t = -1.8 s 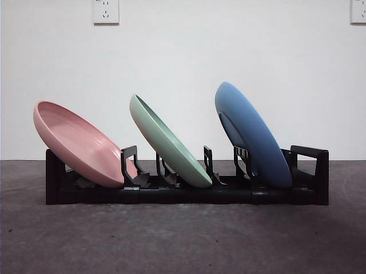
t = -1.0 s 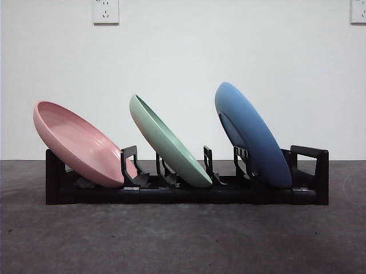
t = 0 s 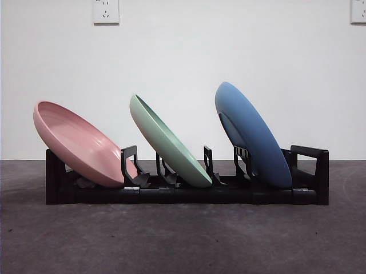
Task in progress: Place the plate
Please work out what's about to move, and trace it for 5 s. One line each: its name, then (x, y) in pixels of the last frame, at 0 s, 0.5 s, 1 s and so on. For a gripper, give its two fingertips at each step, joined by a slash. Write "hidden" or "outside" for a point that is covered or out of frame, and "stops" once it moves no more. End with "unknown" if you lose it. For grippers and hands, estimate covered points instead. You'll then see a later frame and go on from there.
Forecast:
blue plate: (253, 135) (253, 135) (253, 135) (253, 135) (249, 87) (245, 20) (281, 56) (177, 138) (168, 205) (165, 234) (165, 235)
right gripper: outside outside (234, 40)/(259, 55) (213, 88)/(229, 93) (218, 49)/(227, 48) outside (303, 60)/(306, 46) (179, 161)/(186, 140) (183, 242)/(179, 215) (229, 211)/(223, 192) (307, 94)/(322, 95)

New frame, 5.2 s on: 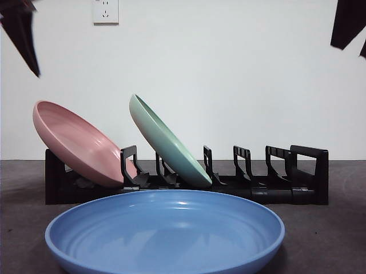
pink plate: (85, 144) (85, 144) (74, 132) (41, 93) (11, 95) (28, 125) (89, 173) (128, 206) (154, 220) (162, 227) (162, 227)
left gripper: (39, 77)/(0, 83) (51, 105)/(25, 110) (37, 107)/(27, 108) (0, 71)/(0, 73) outside outside (16, 170)/(0, 180) (40, 184)/(22, 188) (74, 202)/(52, 202) (88, 205)/(34, 221) outside
right gripper: (337, 48)/(363, 57) (338, 46)/(364, 55) (339, 46)/(365, 55) (342, 48)/(365, 56) (345, 49)/(365, 58) (345, 49)/(365, 58) (345, 49)/(365, 58) (345, 49)/(365, 58) (345, 49)/(365, 58) (339, 49)/(361, 58) (268, 43)/(303, 63)

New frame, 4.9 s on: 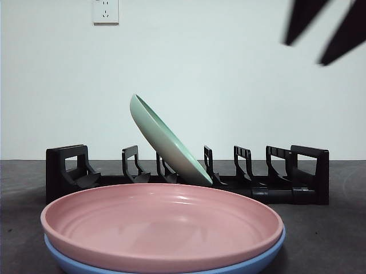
green plate: (170, 142) (170, 142) (170, 142) (173, 140) (139, 70) (90, 23) (204, 75) (194, 80) (178, 186) (166, 216) (166, 215)
right gripper: (287, 45)/(323, 64) (139, 33)/(170, 51) (118, 99)/(146, 106) (132, 116)/(142, 113) (101, 33)/(111, 29) outside (214, 84)/(220, 66) (227, 99)/(230, 77) (235, 212)/(224, 183) (246, 254)/(220, 206) (258, 60)/(279, 54)

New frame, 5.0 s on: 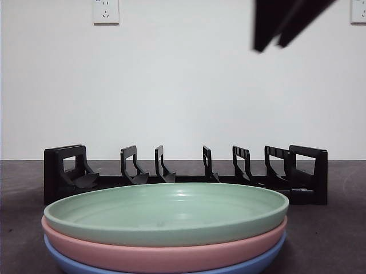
right gripper: (259, 51)/(281, 47) (321, 41)/(348, 42) (325, 37)/(329, 40) (318, 29)/(322, 31) (315, 25)/(319, 27) (321, 15)/(325, 18) outside outside outside outside outside

